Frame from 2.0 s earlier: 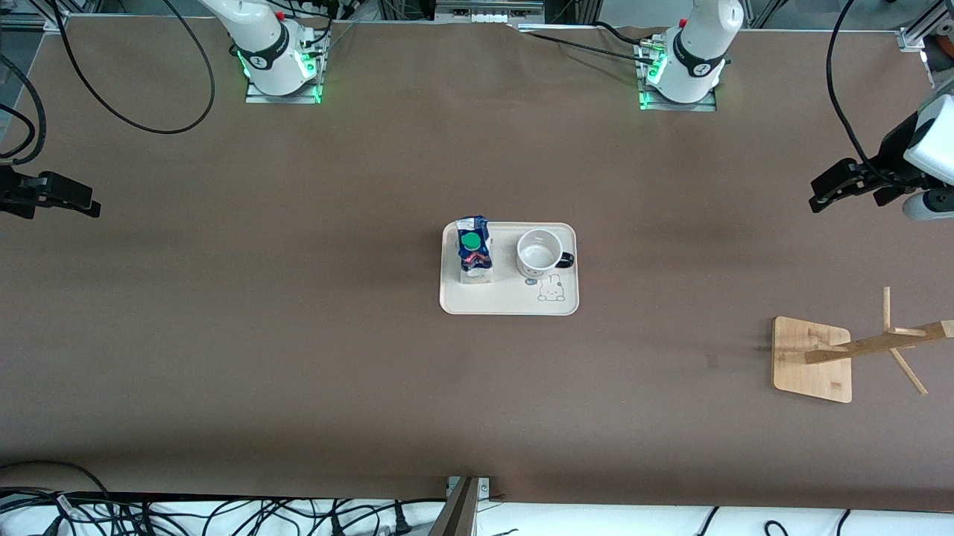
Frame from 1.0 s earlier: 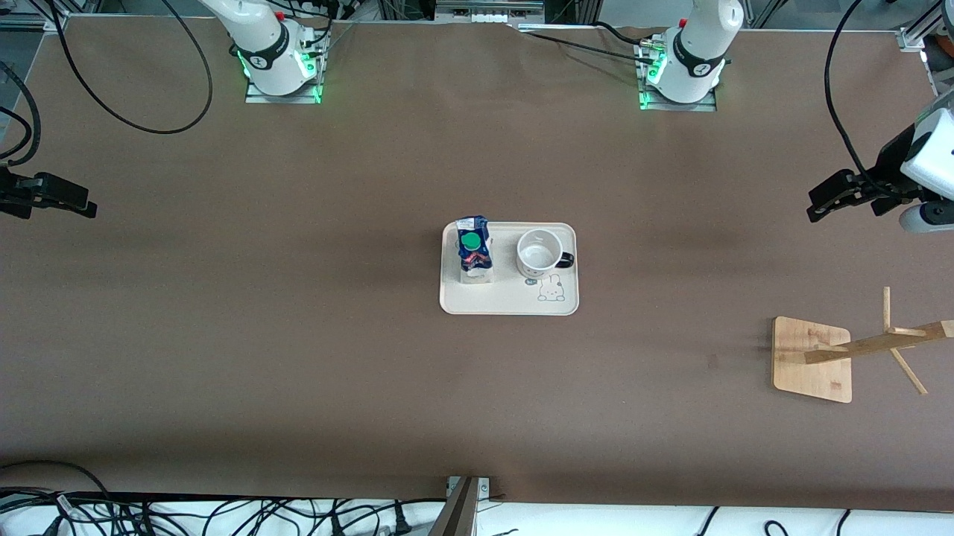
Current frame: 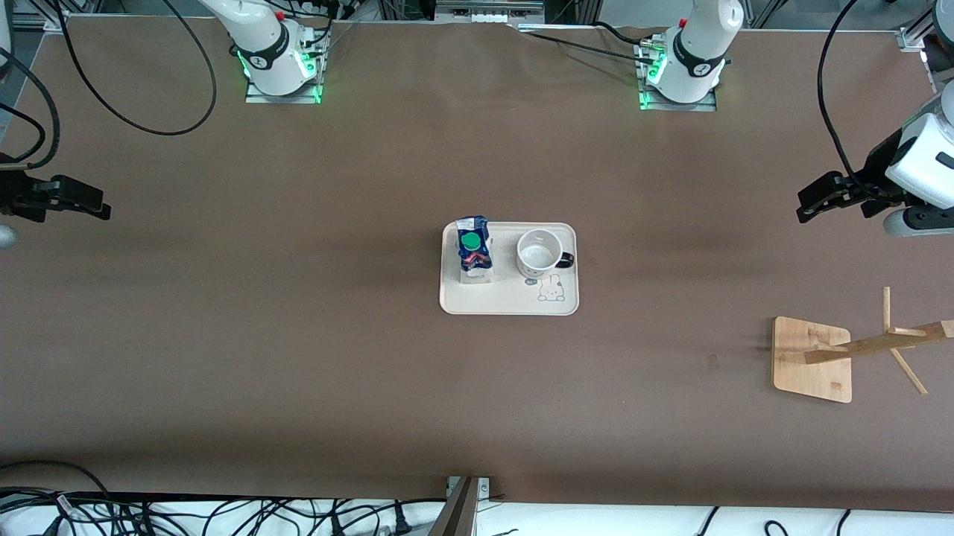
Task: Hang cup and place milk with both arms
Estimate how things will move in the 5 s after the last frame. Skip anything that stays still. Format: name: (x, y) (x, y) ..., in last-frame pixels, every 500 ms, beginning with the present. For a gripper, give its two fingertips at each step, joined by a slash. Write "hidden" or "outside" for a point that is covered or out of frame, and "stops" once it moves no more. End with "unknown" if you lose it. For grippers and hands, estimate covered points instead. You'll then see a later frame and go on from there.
robot's right gripper: (46, 216)/(106, 214) (73, 219)/(130, 216) (146, 245)/(195, 236) (203, 270)/(246, 260) (261, 278)/(305, 269) (325, 262)/(369, 258) (404, 243)/(449, 243) (451, 239)/(494, 244) (449, 244)/(492, 250) stops

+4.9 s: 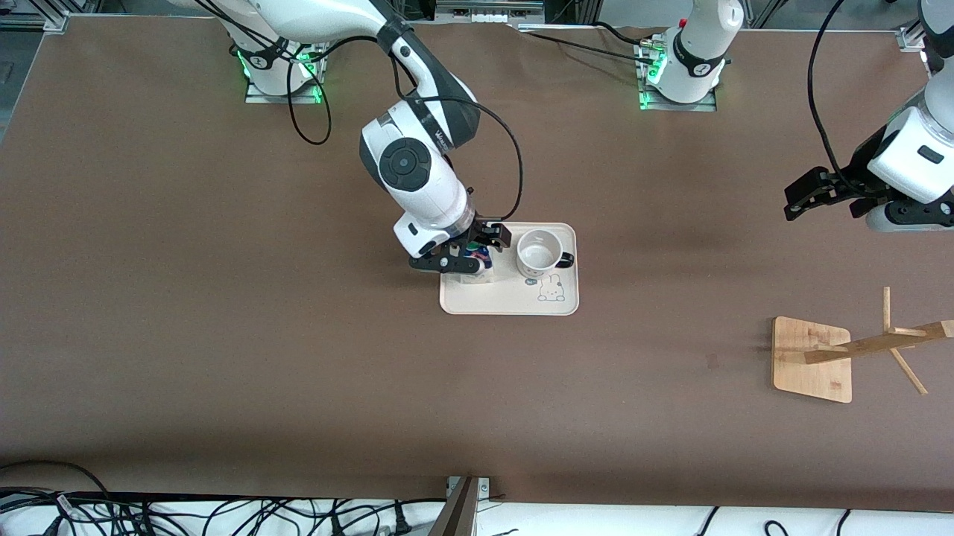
blue and white milk carton: (474, 249) (474, 249) (474, 249) (474, 249) (467, 249) (457, 249) (417, 246) (321, 237) (268, 232) (240, 226) (239, 234)
robot's left gripper: (789, 215)/(850, 213) (789, 215)/(850, 213) (789, 215)/(850, 213) (777, 212)/(838, 212) (771, 211)/(833, 212) (768, 211)/(829, 212) (724, 232)/(781, 237) (661, 247)/(711, 255) (532, 245)/(576, 246) (495, 242)/(536, 242) (500, 246)/(533, 248)
robot's right gripper: (456, 245)/(498, 249) (459, 243)/(501, 245) (456, 246)/(498, 247) (454, 253)/(489, 253) (466, 253)/(482, 253) (469, 252)/(482, 251) (408, 237)/(423, 237) (306, 232)/(322, 233) (250, 226)/(266, 227) (219, 225)/(234, 226) (222, 231)/(236, 232)

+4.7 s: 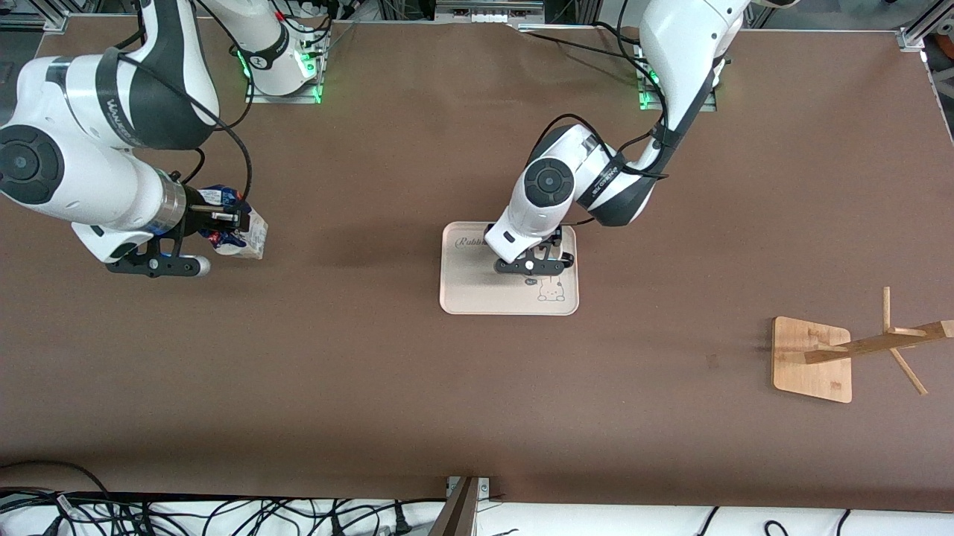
blue and white milk carton: (236, 223) (241, 240) (247, 256) (259, 251) (271, 241) stops
white smiley mug with black handle: (541, 253) (541, 253) (544, 256) (647, 290) (784, 322) (854, 341) (879, 347) (868, 346) (844, 337) (844, 312) (849, 310)
robot's left gripper: (498, 244)/(538, 245) (505, 248)/(528, 249) (523, 255)/(526, 256) (627, 283)/(630, 284) (763, 293)/(766, 295) (833, 308)/(837, 311) (855, 311)/(859, 314) (845, 311)/(849, 314) (823, 304)/(826, 307) (826, 279)/(830, 281) (832, 277)/(835, 280)
robot's right gripper: (219, 226)/(234, 227) (225, 233)/(238, 234) (230, 253)/(243, 254) (251, 244)/(263, 243) (256, 239)/(268, 236) (257, 242)/(268, 239) (240, 244)/(269, 235) (169, 227)/(206, 214) (68, 230)/(125, 215) (24, 217)/(89, 205) (13, 216)/(80, 205)

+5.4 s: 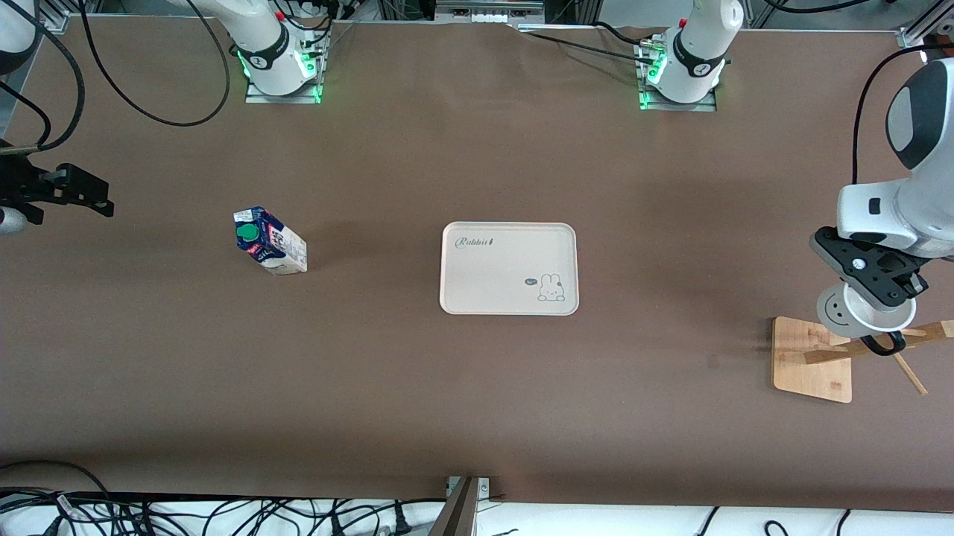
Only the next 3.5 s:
white smiley mug with black handle: (866, 313) (878, 311) (893, 310) (881, 354) (873, 329) (873, 329) (873, 336) (873, 343)
robot's left gripper: (848, 278)/(851, 281) (860, 277)/(863, 280) (879, 277)/(882, 280) (861, 274)/(891, 303) (814, 237)/(874, 270) (763, 205)/(820, 221) (759, 203)/(816, 214) (761, 204)/(818, 212)
robot's right gripper: (43, 217)/(108, 211) (25, 220)/(90, 214) (16, 210)/(83, 207) (13, 210)/(80, 207) (14, 210)/(80, 207) (28, 197)/(92, 193) stops

